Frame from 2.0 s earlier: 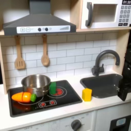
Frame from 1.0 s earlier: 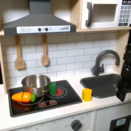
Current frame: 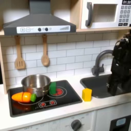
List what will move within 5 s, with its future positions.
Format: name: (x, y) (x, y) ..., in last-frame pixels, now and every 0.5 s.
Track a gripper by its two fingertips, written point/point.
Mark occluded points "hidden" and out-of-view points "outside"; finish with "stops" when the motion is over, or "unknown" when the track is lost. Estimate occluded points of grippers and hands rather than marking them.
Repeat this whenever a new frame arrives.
black robot gripper: (113, 95)/(126, 91) (108, 92)/(120, 87) (102, 89)/(114, 84) (96, 87)/(107, 81) (90, 84)/(101, 78) (84, 81)/(95, 75) (78, 75)/(88, 68) (73, 70)/(82, 64) (73, 65)/(79, 62) (74, 62)/(75, 61) (69, 58)/(71, 57)

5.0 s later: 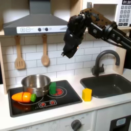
black robot gripper: (69, 58)/(71, 57) (64, 55)/(66, 54) (62, 52)/(63, 51) (60, 48)/(61, 47) (57, 45)/(59, 44) (56, 43)/(57, 42) (54, 40)/(56, 39) (52, 39)/(54, 38) (50, 38)/(52, 37) (51, 36)/(52, 35) (49, 36)/(51, 35)

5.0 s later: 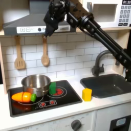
black robot gripper: (49, 36)/(51, 35) (48, 37)/(50, 36) (48, 36)/(50, 35) (47, 35)/(48, 34) (46, 34)/(48, 34) (47, 35)/(48, 34) (51, 39)/(53, 38) (60, 42)/(61, 41) (67, 48)/(68, 47) (71, 57)/(73, 56) (75, 66)/(77, 65)

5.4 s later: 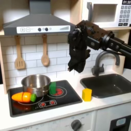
black robot gripper: (79, 73)/(81, 72) (71, 70)/(72, 69) (64, 71)/(66, 70) (61, 74)/(62, 73) (66, 80)/(68, 79) (81, 74)/(83, 73) (95, 65)/(97, 65) (111, 67)/(113, 66) (121, 71)/(123, 70) (111, 80)/(113, 80) (104, 91)/(106, 90)

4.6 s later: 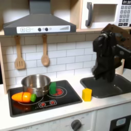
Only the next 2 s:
black robot gripper: (109, 82)/(111, 81) (103, 91)/(106, 90) (101, 93)/(103, 93) (96, 94)/(100, 92) (90, 93)/(96, 89)

